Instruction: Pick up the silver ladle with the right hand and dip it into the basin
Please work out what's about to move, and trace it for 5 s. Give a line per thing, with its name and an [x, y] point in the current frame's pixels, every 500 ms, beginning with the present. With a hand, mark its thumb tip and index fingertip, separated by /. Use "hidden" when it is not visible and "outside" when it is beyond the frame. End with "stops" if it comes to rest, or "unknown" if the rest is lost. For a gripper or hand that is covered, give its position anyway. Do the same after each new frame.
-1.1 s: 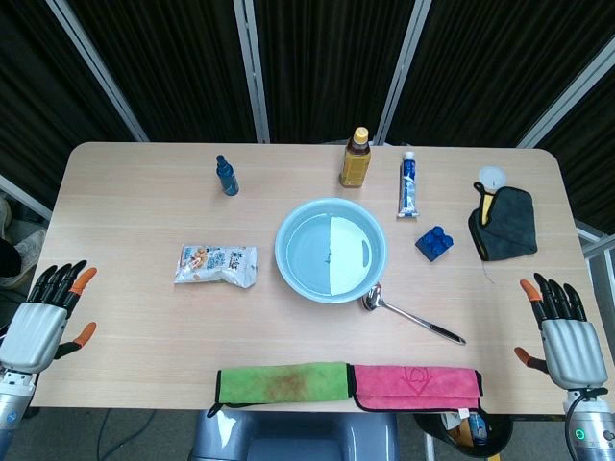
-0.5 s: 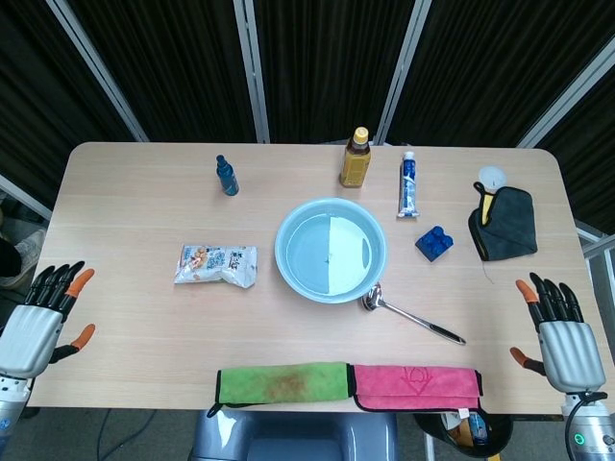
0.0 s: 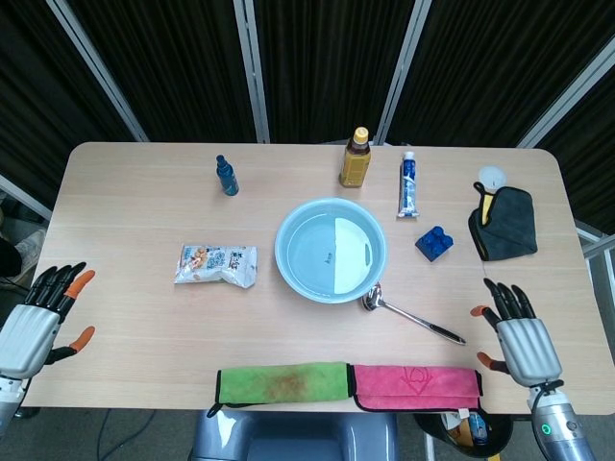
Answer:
silver ladle: [412, 316] [412, 316] [412, 316] [412, 316] [412, 316] [412, 316] [411, 316] [409, 330] [420, 328] [429, 326] [433, 320]
left hand: [92, 328]/[93, 273] [95, 328]/[99, 275] [94, 324]/[96, 270] [87, 319]/[86, 264] [88, 319]/[87, 264] [86, 316]/[85, 262] [83, 314]/[81, 261] [81, 313]/[78, 260] [82, 316]/[81, 263] [88, 323]/[89, 269] [86, 323]/[86, 269]
right hand: [479, 354]/[473, 313] [448, 347]/[443, 318] [434, 345]/[430, 321] [429, 336]/[423, 312] [430, 328]/[426, 306] [424, 328]/[418, 313] [422, 323]/[416, 314] [423, 326]/[419, 318] [436, 326]/[432, 318] [445, 326]/[442, 318] [449, 321]/[446, 313]

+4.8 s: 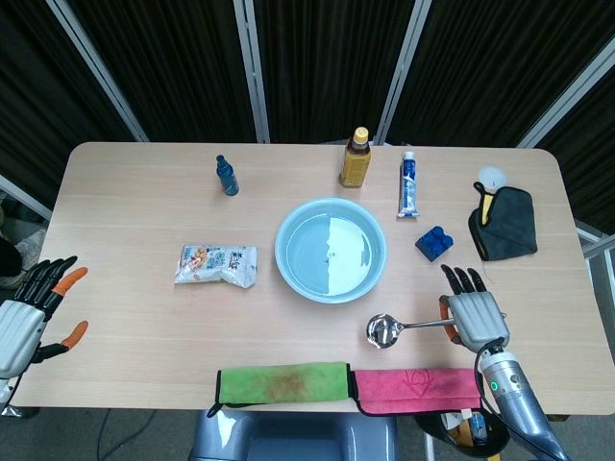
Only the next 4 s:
silver ladle: [431, 325] [436, 313] [416, 296] [385, 270] [378, 259] [375, 255] [375, 261] [375, 265] [379, 261]
left hand: [86, 323]/[86, 269] [86, 324]/[86, 270] [78, 316]/[74, 261] [72, 308]/[65, 255] [74, 305]/[68, 251] [77, 302]/[73, 248] stops
right hand: [447, 326]/[444, 318] [453, 314]/[450, 306] [432, 297]/[430, 289] [403, 270]/[400, 262] [395, 260]/[392, 252] [392, 256]/[389, 248] [394, 262]/[391, 254] stops

